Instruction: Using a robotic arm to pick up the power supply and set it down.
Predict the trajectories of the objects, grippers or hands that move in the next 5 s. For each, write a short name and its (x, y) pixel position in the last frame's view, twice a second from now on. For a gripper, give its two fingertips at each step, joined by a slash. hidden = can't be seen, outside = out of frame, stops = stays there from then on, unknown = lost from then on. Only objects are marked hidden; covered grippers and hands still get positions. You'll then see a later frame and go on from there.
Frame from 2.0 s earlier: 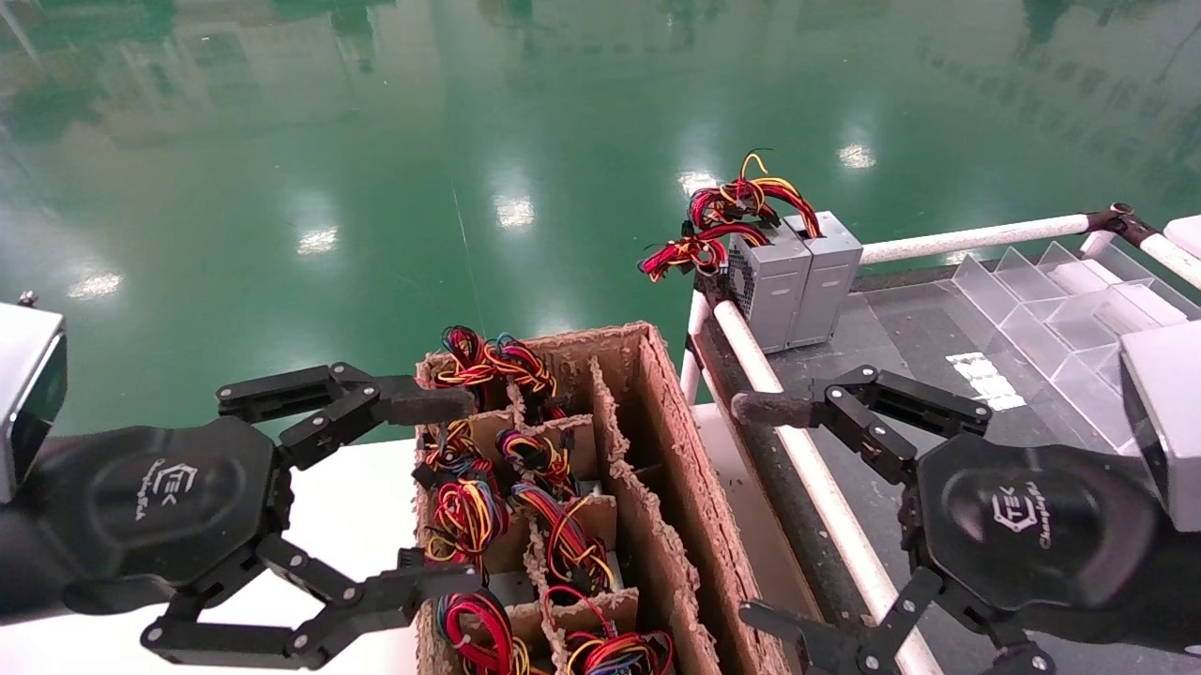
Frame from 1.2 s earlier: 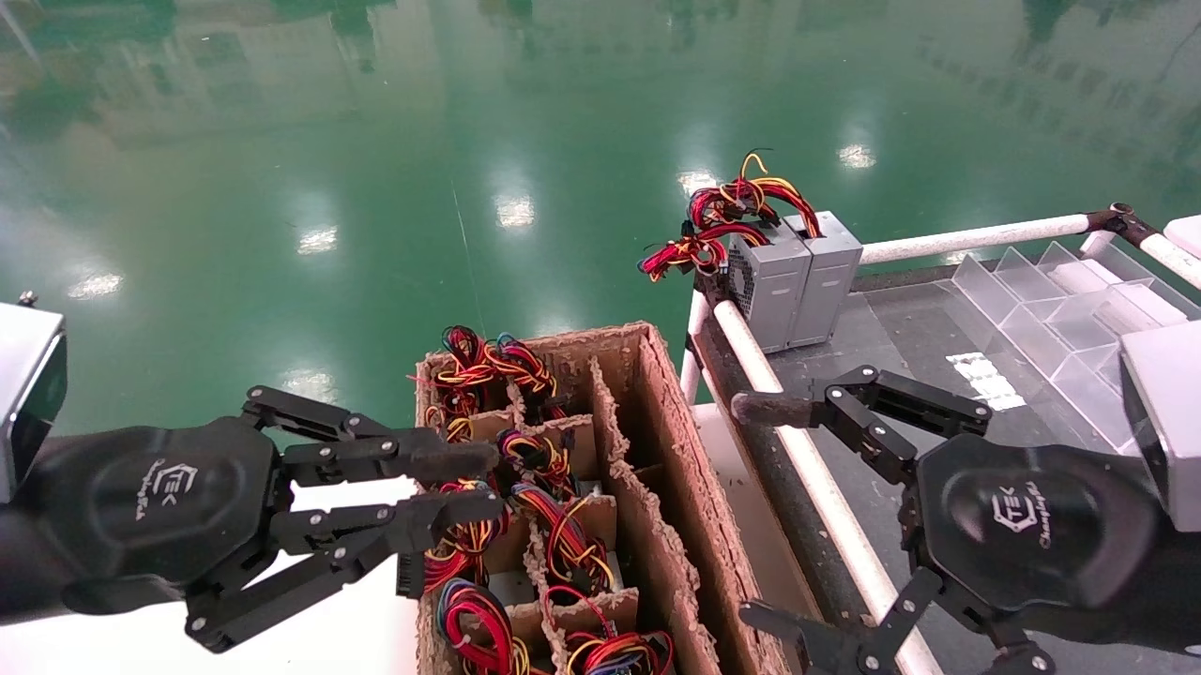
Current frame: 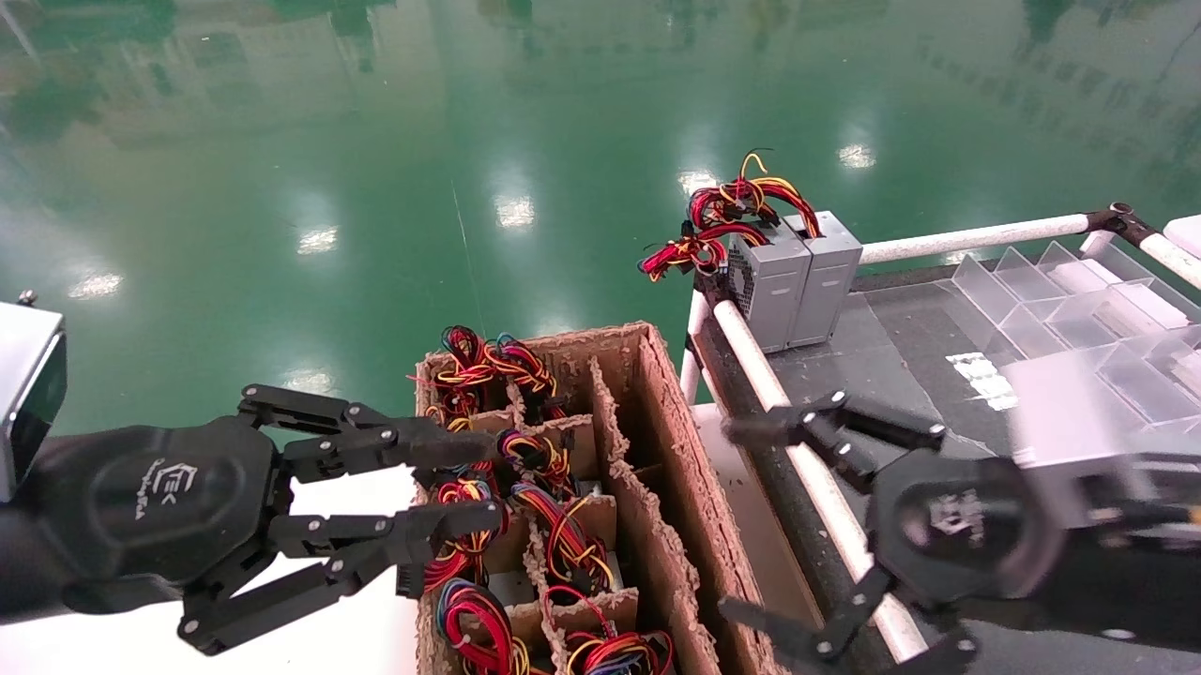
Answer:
robot's left gripper: (497, 500)/(497, 465) (487, 542)/(487, 431) (465, 584)/(469, 403) (454, 601)/(460, 394) stops
robot's right gripper: (703, 618)/(717, 470) outside/(671, 568) outside/(631, 623) outside/(616, 648) outside/(613, 638) outside/(619, 634) outside/(619, 637) outside/(619, 641) outside/(608, 659) outside/(600, 667) (593, 638)/(594, 633)

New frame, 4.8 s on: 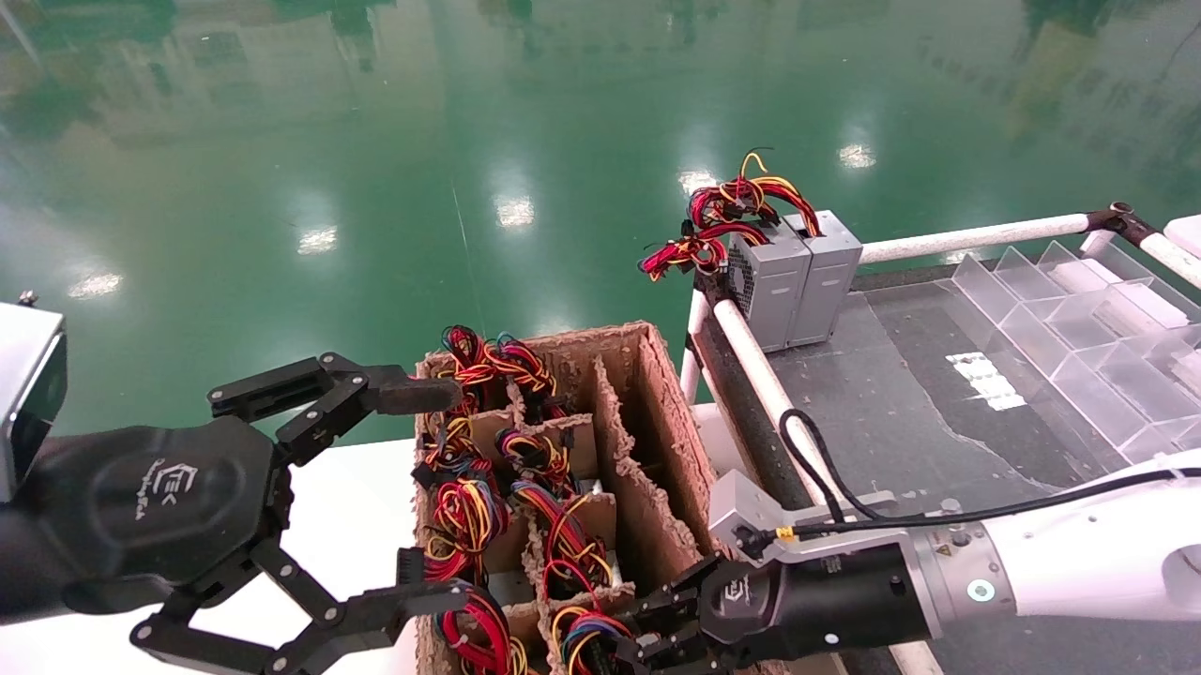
grey power supply with coloured cables: (612, 664) (616, 634) (692, 462) (801, 323) (865, 306) (881, 324) (865, 351) (869, 291) (880, 302) (891, 286) (889, 275)
robot's right gripper: (594, 659)/(595, 654) (600, 571)/(601, 566) (680, 369)/(682, 365) (826, 204)/(828, 201) (918, 196)/(921, 194) (933, 217)/(936, 215) (907, 222)/(910, 220) (906, 176)/(909, 174) (923, 177)/(926, 175) (942, 164)/(945, 162) (931, 157)/(935, 155)

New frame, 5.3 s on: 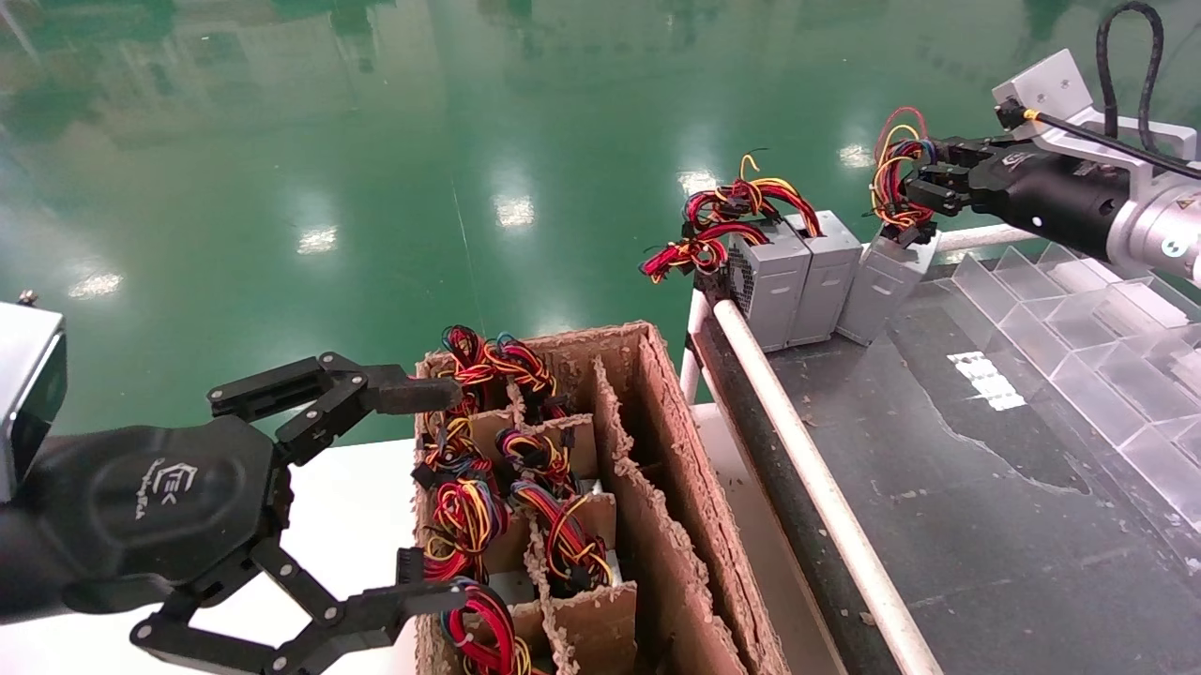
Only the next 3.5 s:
robot's right gripper: (914, 159)/(918, 157) (886, 157)/(889, 155) (849, 146)/(852, 144) (845, 158)/(848, 156) (851, 150)/(862, 143) (861, 114)/(899, 92) (897, 23)/(965, 2) (832, 71)/(897, 39)

